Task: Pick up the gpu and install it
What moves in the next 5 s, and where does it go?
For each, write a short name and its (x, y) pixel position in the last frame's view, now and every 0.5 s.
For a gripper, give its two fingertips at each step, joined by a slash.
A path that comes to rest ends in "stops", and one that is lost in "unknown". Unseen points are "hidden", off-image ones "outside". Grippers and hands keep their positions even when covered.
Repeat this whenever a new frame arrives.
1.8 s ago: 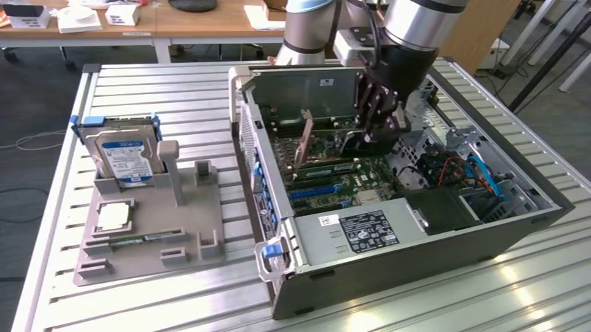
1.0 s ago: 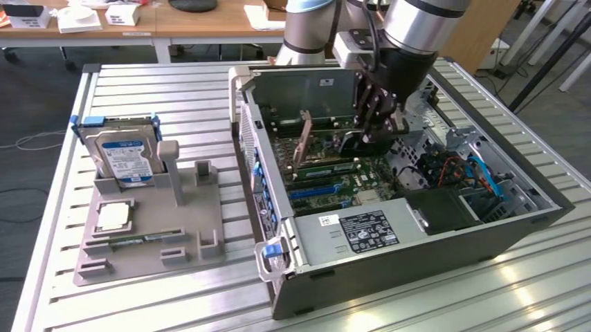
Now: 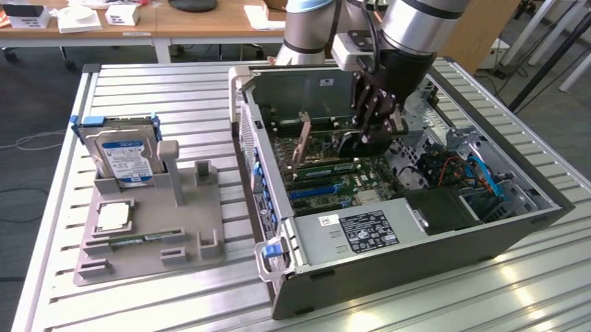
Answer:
graphics card: (344, 148) (342, 150) (341, 152) (340, 154) (339, 155) (339, 157) (338, 160) (338, 163) stops
gripper: (355, 138)/(359, 146) (354, 140)/(358, 148) (352, 143)/(356, 151) (351, 145)/(355, 153) (351, 145)/(355, 153) (351, 148)/(354, 156) (350, 151)/(354, 158) (350, 153)/(353, 161) stops

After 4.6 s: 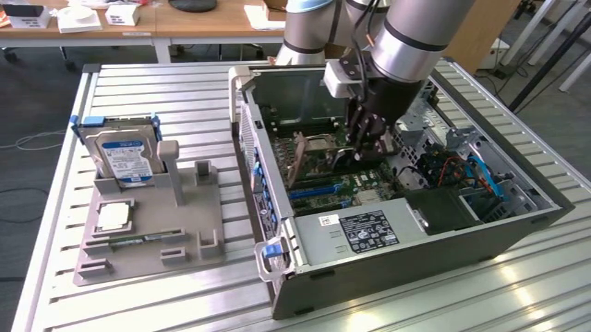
graphics card: (336, 164) (335, 165) (334, 166) (332, 167) (331, 168) (329, 169) stops
gripper: (349, 154)/(352, 162) (348, 156)/(351, 164) (347, 157)/(351, 165) (346, 158)/(349, 166) (344, 159)/(348, 167) (341, 160)/(345, 168) stops

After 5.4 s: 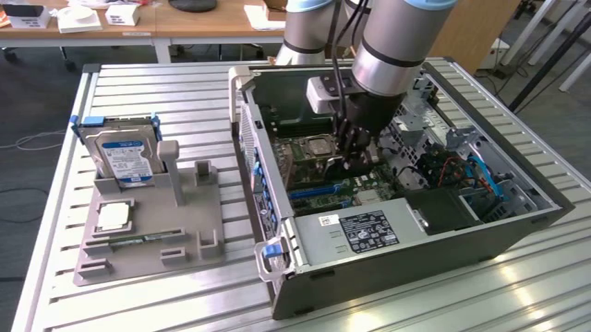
graphics card: (326, 172) (324, 173) (321, 174) (320, 175) (318, 176) stops
gripper: (339, 162)/(343, 170) (338, 163)/(341, 171) (336, 166)/(339, 174) (334, 167)/(337, 175) (332, 167)/(335, 175) stops

